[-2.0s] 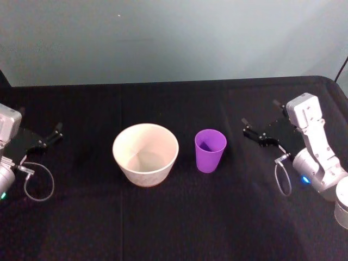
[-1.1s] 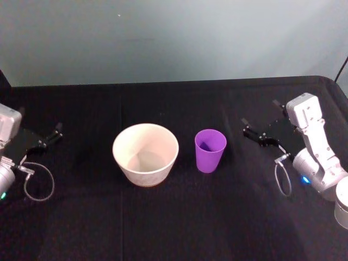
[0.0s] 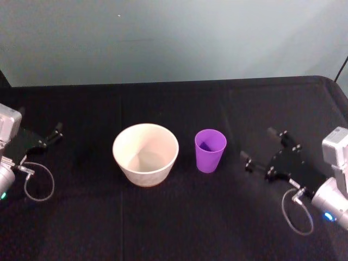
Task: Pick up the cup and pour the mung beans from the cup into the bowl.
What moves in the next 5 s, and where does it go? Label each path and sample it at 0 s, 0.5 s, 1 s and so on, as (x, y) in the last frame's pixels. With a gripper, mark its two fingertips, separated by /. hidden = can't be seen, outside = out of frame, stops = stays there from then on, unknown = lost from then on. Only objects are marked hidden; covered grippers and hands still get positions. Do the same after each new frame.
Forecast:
purple cup: (209, 150) (209, 150) (209, 150) (209, 149) (209, 149) (209, 149) (209, 149) (213, 141) (227, 111) (242, 81) (247, 71)
robot's right gripper: (242, 156)/(268, 134) (226, 168)/(249, 145) (208, 164)/(229, 140) (200, 159)/(221, 137) (199, 159)/(219, 138) (198, 159)/(219, 138) (200, 156)/(216, 140) (206, 150)/(222, 135) (224, 115)/(243, 100) (238, 74)/(260, 57) (237, 76)/(258, 60)

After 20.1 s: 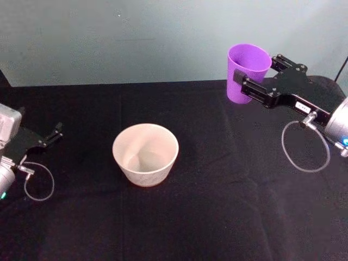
purple cup: (246, 73) (223, 63) (196, 80) (187, 101) (187, 109) (184, 115) (182, 112) (176, 115) (177, 113) (179, 113) (176, 111)
mung beans: hidden hidden hidden (192, 105) (193, 111) (188, 117) (182, 117) (173, 125) (162, 138) (148, 158) (145, 160)
robot's right gripper: (236, 78)/(257, 61) (213, 67)/(234, 52) (187, 88)/(205, 71) (182, 113)/(195, 90) (186, 124)/(193, 98) (183, 130)/(185, 104) (180, 127)/(179, 103) (174, 131)/(169, 110) (177, 128)/(169, 109) (181, 128)/(171, 111) (179, 125)/(165, 113)

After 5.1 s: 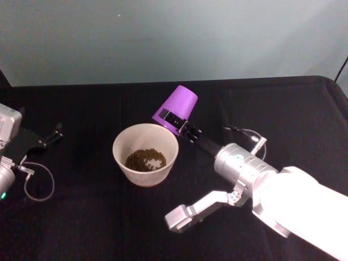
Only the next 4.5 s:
purple cup: (176, 110) (180, 105) (184, 99) (202, 91) (201, 96) (201, 96) (201, 96) (202, 103) (207, 113) (206, 124)
robot's right gripper: (179, 124)/(164, 113) (179, 122)/(165, 110) (182, 114)/(186, 87) (196, 99)/(214, 80) (192, 102)/(210, 87) (192, 102)/(210, 86) (192, 102)/(210, 86) (192, 109)/(209, 92) (199, 119)/(216, 105) (198, 131)/(215, 117)

